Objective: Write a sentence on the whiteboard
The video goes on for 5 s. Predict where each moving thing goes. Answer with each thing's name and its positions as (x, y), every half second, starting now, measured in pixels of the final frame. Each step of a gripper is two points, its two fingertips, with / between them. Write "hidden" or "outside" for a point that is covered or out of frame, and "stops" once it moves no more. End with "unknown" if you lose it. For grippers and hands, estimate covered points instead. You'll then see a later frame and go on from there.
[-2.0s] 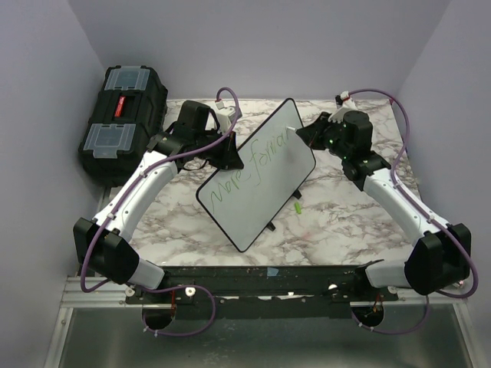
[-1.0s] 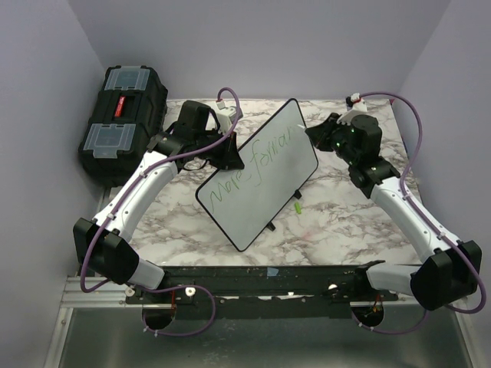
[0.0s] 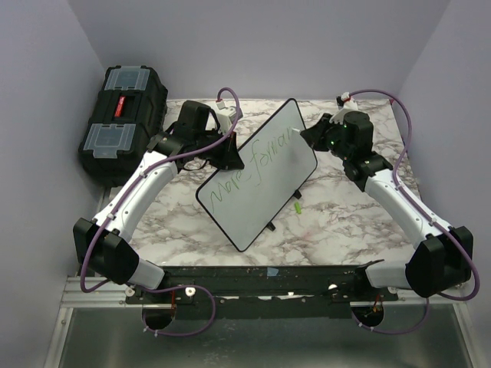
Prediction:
white marker with green ink: (299, 132) (299, 135) (299, 128) (298, 123) (298, 134) (301, 136) (311, 137) (313, 146) (306, 156) (283, 179) (270, 207)
robot's right gripper: (302, 133)/(303, 133) (302, 139)/(303, 139) (302, 126)/(303, 126) (301, 119)/(302, 119) (301, 137)/(303, 137) (303, 137)/(305, 137) (314, 138)/(315, 138) (316, 146)/(318, 146) (310, 157)/(311, 157) (286, 179)/(288, 179) (272, 208)/(274, 207)

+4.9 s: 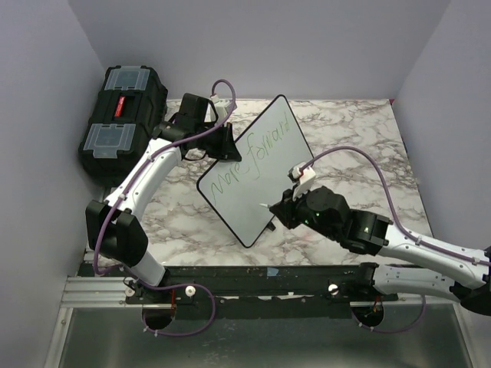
white marker with green ink: (269, 207) (276, 207) (275, 210) (272, 214) (282, 207) (280, 207) (263, 209) (247, 210) (242, 210) stops
robot's right gripper: (272, 205)/(273, 204) (279, 207)/(281, 206) (277, 213)/(279, 212) (273, 214)/(275, 213) (282, 207)/(284, 206) (284, 206)/(286, 205) (262, 212)/(263, 211) (248, 209)/(249, 208) (244, 210)/(245, 209) stops

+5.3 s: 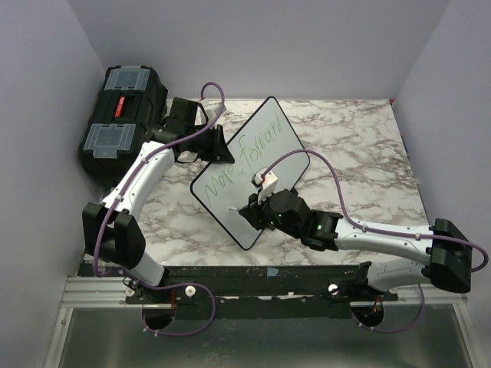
white marker with green ink: (237, 210) (234, 207) (231, 204) (229, 201) (228, 201) (230, 205) (238, 212) (238, 212) (234, 203) (243, 196) (243, 203)
robot's right gripper: (241, 208)/(242, 207) (241, 208)/(242, 207) (240, 208)/(241, 207) (232, 200)/(233, 199) (230, 200)/(232, 199) (234, 204)/(235, 204) (242, 212)/(243, 212) (242, 212)/(243, 211) (235, 202)/(236, 201) (246, 196)/(248, 196) (246, 205)/(247, 204)

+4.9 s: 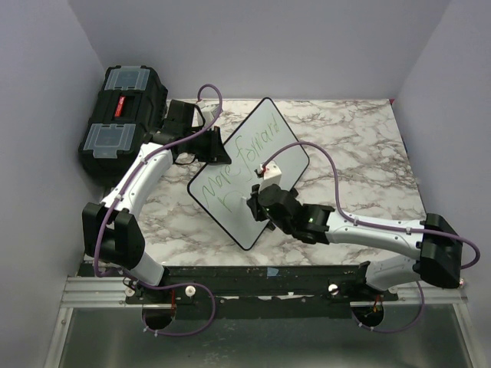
white marker with green ink: (247, 199) (228, 216) (236, 212) (247, 200) (255, 195) (260, 191) (259, 190) (258, 188) (256, 188) (254, 191) (258, 192)
robot's right gripper: (247, 202)/(249, 202) (231, 216)/(232, 215) (239, 209)/(241, 208) (260, 189)/(261, 189) (265, 186)/(267, 186) (263, 190)/(264, 189) (262, 188)/(263, 187) (262, 187)/(263, 186) (259, 186)/(260, 185) (256, 193)/(257, 192) (261, 189)/(263, 189)

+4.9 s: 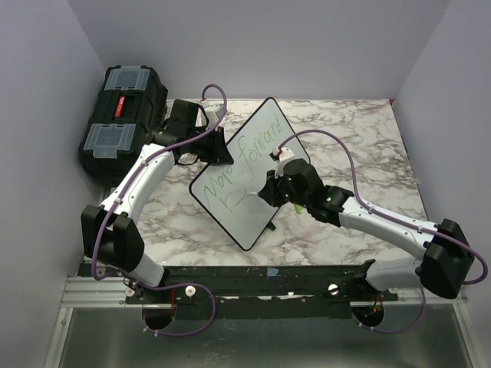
white marker with green ink: (258, 194) (256, 187) (253, 189) (262, 177) (260, 171) (263, 178) (267, 180) (272, 172) stops
robot's right gripper: (261, 192)/(262, 191) (257, 186)/(259, 186) (255, 190)/(256, 189) (267, 176)/(269, 176) (264, 169)/(265, 169) (265, 176)/(266, 175) (269, 179)/(271, 179) (275, 171)/(276, 171) (277, 170)/(278, 169) (271, 170)/(272, 170) (271, 173)/(272, 173)

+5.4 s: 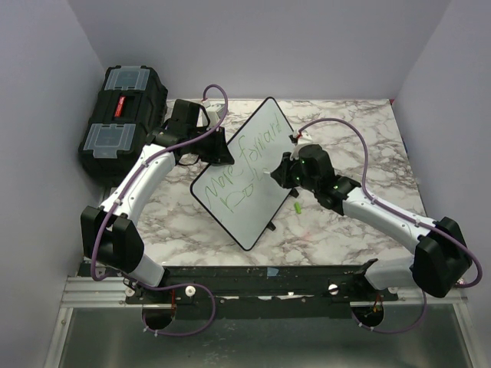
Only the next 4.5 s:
white marker with green ink: (271, 173) (271, 167) (270, 163) (271, 164) (275, 173) (278, 172) (284, 169) (288, 164) (285, 161) (280, 156)
robot's right gripper: (272, 174)/(273, 174) (273, 167)/(274, 167) (271, 162)/(272, 162) (272, 165)/(273, 164) (276, 174)/(277, 173) (279, 174)/(280, 174) (290, 167)/(291, 167) (289, 162)/(291, 162) (288, 159)/(289, 159) (283, 155)/(284, 155)

